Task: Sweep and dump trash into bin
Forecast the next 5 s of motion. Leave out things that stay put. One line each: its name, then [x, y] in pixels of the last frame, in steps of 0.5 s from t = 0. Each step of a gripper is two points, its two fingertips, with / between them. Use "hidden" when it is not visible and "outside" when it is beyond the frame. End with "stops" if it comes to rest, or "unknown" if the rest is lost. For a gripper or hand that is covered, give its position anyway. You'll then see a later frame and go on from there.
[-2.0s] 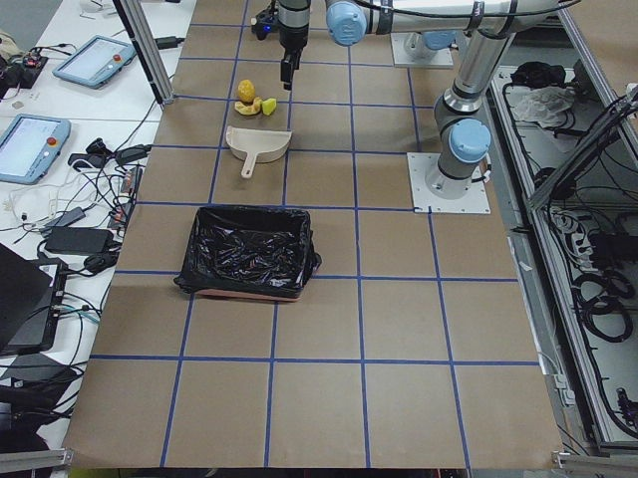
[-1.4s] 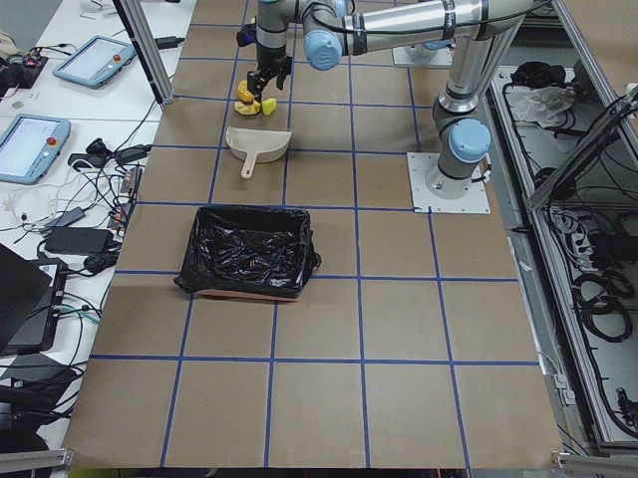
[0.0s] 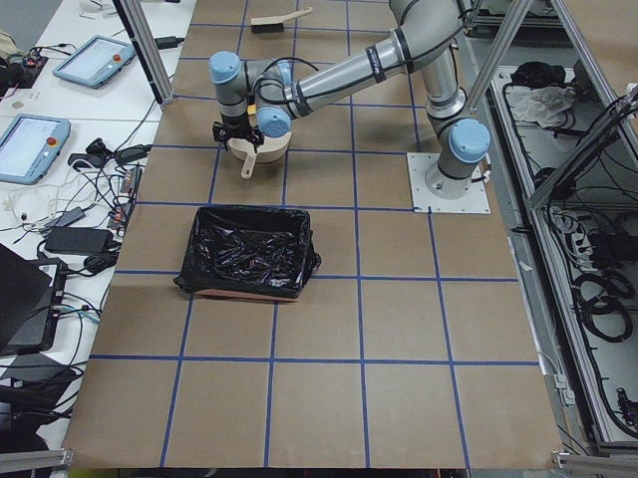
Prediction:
hand brush with black bristles: [274, 22] [274, 22] [274, 22] [274, 22] [274, 22] [274, 22] [273, 22] [272, 21] [270, 22] [262, 32] [261, 54]
robot's left gripper: [229, 150]/[255, 151] [235, 158]/[261, 159] [239, 163]/[265, 163] [240, 167]/[265, 167] [242, 169]/[263, 169] [246, 171]/[262, 172] [248, 172]/[257, 173] [247, 171]/[256, 172] [243, 168]/[253, 169] stops
robot's right gripper: [303, 1]/outside [303, 14]/[299, 4] [302, 21]/[298, 12] [303, 23]/[299, 15] [303, 23]/[301, 17] [303, 23]/[301, 18] [302, 21]/[301, 19] [301, 20]/[300, 17] [298, 23]/[297, 20] [289, 37]/[289, 34] [290, 58]/[290, 55]

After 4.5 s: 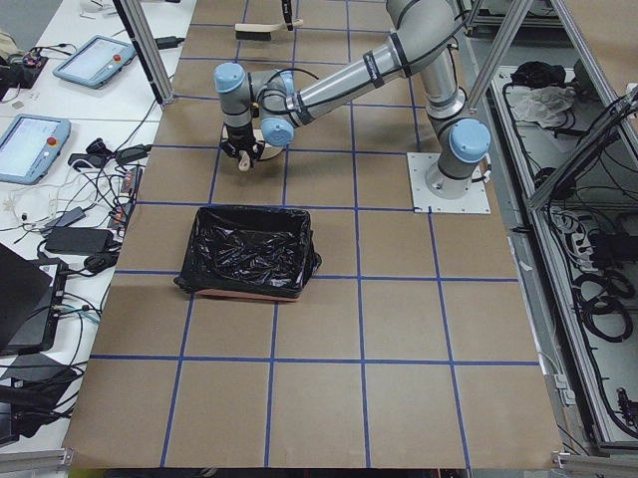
hand brush with black bristles: [262, 31] [261, 52] [260, 68] [259, 80] [259, 88] [259, 97] [259, 100] [259, 98] [260, 92] [260, 71] [259, 31]
curved pale croissant: hidden hidden hidden hidden [246, 116] [245, 124] [244, 128] [244, 128] [244, 128] [241, 129] [236, 130]
robot's right gripper: [289, 36]/[289, 33] [290, 57]/[290, 54] [292, 69]/[292, 65] [295, 80]/[295, 76] [300, 90]/[301, 87] [299, 104]/[300, 100] [302, 114]/[303, 111] [300, 116]/[302, 113] [297, 102]/[300, 99] [294, 73]/[297, 70] [289, 25]/[290, 21]

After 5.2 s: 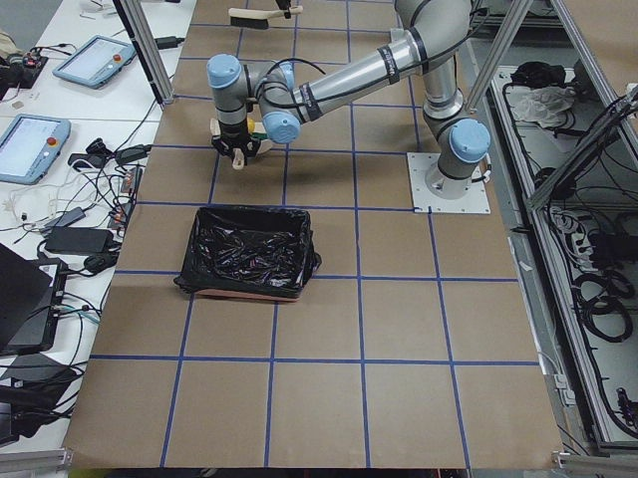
beige dustpan: [243, 137] [238, 148] [248, 187] [256, 211] [264, 231] [275, 250] [277, 254] [277, 256] [277, 257] [269, 258] [257, 258]
hand brush with black bristles: [258, 17] [262, 3] [270, 10] [271, 15] [270, 17] [269, 18] [270, 20] stops
orange-yellow potato: hidden hidden hidden hidden [265, 214] [275, 234] [276, 237] [274, 236] stops
curved pale croissant: [234, 130] [226, 143] [232, 185] [240, 209] [250, 228] [262, 246] [265, 249] [265, 250] [264, 251] [259, 249] [251, 247]
yellow and green sponge: [258, 133] [255, 145] [267, 183] [276, 206] [283, 227] [290, 250] [292, 254] [292, 252] [291, 251] [285, 251] [276, 253]
robot's left gripper: [235, 166]/[245, 166] [234, 187]/[246, 186] [245, 228]/[257, 227] [254, 255]/[267, 253] [254, 271]/[267, 271] [255, 289]/[268, 289] [252, 294]/[266, 295] [245, 293]/[259, 294] [237, 286]/[251, 288] [227, 277]/[240, 279] [207, 266]/[220, 268]
robot's right gripper: [288, 16]/[289, 12] [291, 2]/outside [298, 14]/[298, 11] [298, 16]/[298, 14] [294, 17]/[295, 14] [294, 19]/[295, 16] [295, 20]/[295, 17] [294, 22]/[295, 17] [292, 18]/[293, 7] [288, 3]/outside outside

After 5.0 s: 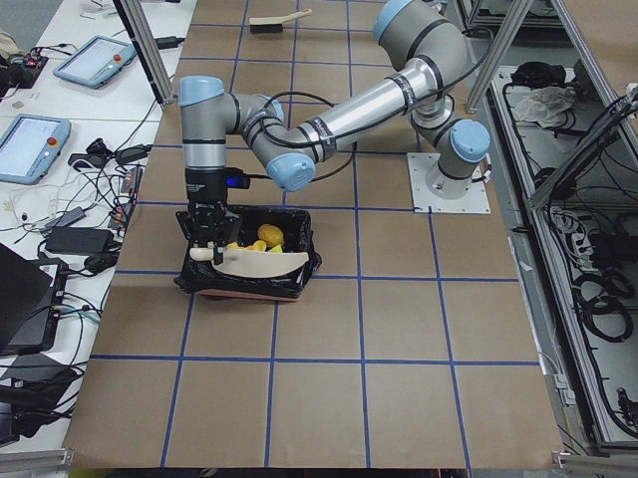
beige dustpan: [256, 258] [251, 251] [248, 234] [246, 193] [242, 160] [238, 130] [242, 127] [251, 137] [256, 143] stops
curved pale croissant: [250, 247] [267, 248] [279, 249] stops
yellow and green sponge: [275, 253] [267, 265] [262, 274] stops
robot's left gripper: [206, 265]/[219, 267] [200, 252]/[213, 254] [195, 239]/[207, 242] [199, 201]/[211, 207] [214, 167]/[226, 170] [219, 144]/[230, 146] [228, 157]/[239, 158] [236, 166]/[246, 167] [239, 168]/[248, 169] stops

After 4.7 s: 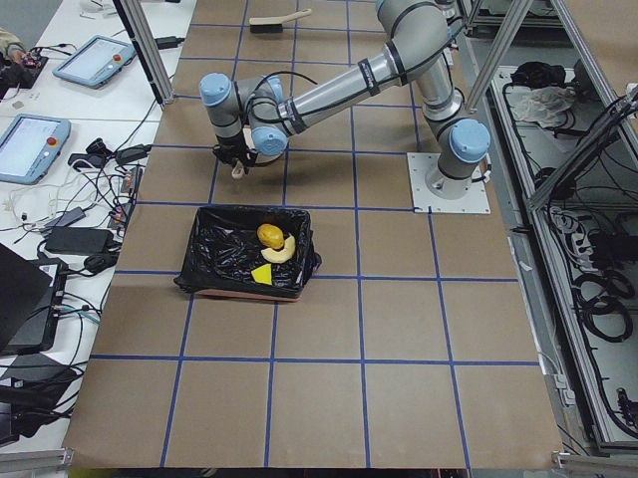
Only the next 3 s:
robot's left gripper: [238, 171]/[247, 172] [238, 172]/[247, 173] [230, 170]/[252, 172] [226, 162]/[250, 164] [227, 138]/[251, 137] [238, 112]/[261, 103] [263, 99]/[274, 79]

